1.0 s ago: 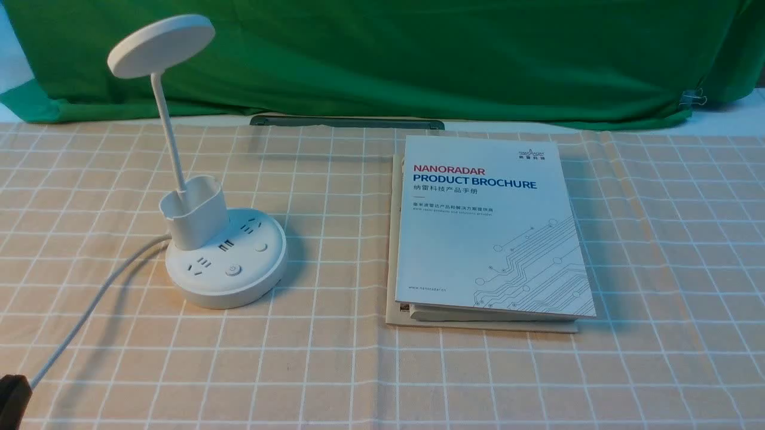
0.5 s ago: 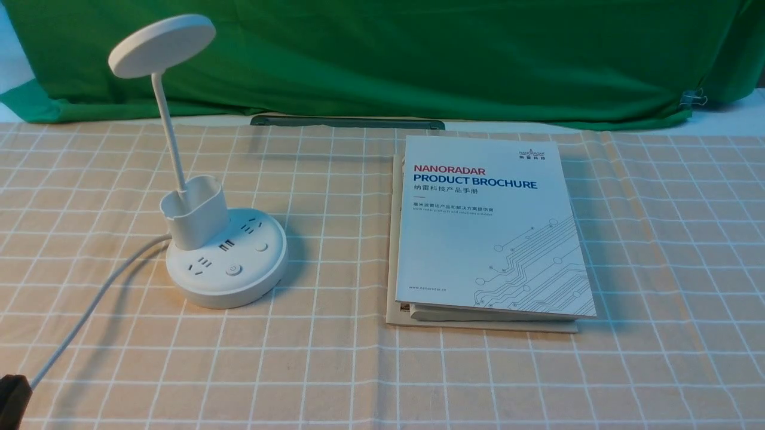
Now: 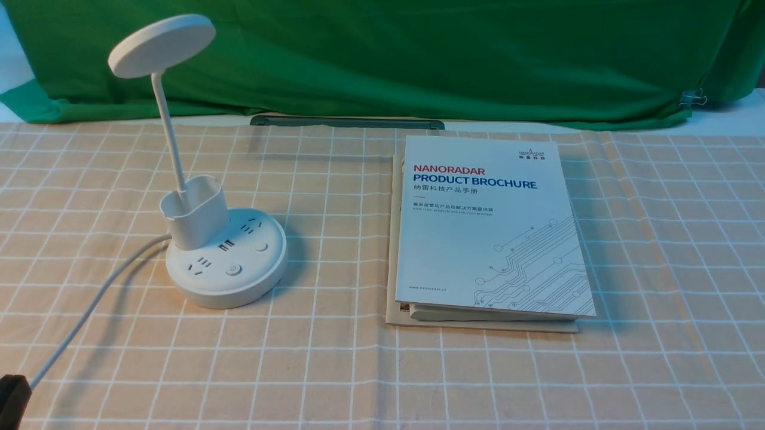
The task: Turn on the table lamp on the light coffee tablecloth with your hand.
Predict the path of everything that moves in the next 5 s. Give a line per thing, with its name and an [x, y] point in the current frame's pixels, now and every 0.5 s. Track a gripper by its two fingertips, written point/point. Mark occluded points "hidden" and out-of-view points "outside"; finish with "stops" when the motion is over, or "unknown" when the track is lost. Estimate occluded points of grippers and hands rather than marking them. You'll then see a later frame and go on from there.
robot's left gripper: [29, 378]/[30, 378] [27, 377]/[28, 377] outside outside [144, 332]/[145, 332] [317, 368]/[317, 368] [312, 273]/[312, 273] [270, 232]/[270, 232] [271, 222]/[272, 222] [269, 234]/[269, 234] [260, 294]/[261, 294]

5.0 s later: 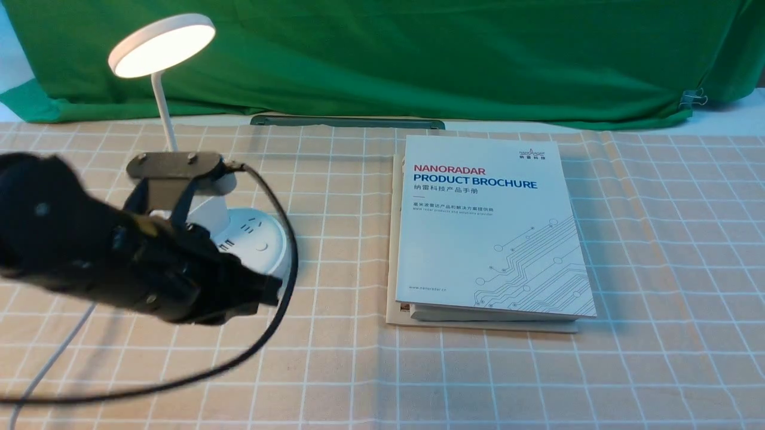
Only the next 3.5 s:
robot's left gripper: [260, 294]/[261, 294] [176, 244]/[176, 244] [48, 279]/[48, 279] [27, 378]/[28, 378] stops

